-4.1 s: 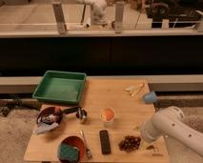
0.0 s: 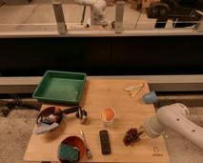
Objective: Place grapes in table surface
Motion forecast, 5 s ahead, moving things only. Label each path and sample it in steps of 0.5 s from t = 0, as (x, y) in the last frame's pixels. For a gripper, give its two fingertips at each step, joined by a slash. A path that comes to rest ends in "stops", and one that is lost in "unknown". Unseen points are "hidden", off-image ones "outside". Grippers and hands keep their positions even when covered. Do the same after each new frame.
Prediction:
bunch of dark red grapes: (133, 136) (133, 136) (136, 133) (141, 125) (143, 121) (143, 119) (143, 121) (142, 128) (139, 135) (136, 137) (133, 138)
robot's right gripper: (140, 132)/(140, 131) (141, 131)/(140, 130) (143, 128)/(143, 127) (149, 121)/(148, 119) (151, 115)/(150, 113) (150, 114)/(150, 112) (150, 114)/(149, 113) (145, 122)/(144, 121) (141, 131)/(140, 128) (140, 141)/(133, 125) (141, 145)/(131, 122)

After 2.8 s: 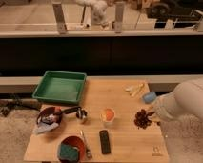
bunch of dark red grapes: (143, 119) (143, 124) (140, 134) (137, 136) (134, 138) (133, 134) (133, 134) (133, 136) stops
robot's right gripper: (150, 114)/(149, 112) (147, 118)/(146, 116) (142, 128)/(141, 126) (140, 137)/(136, 126) (141, 145)/(131, 122) stops

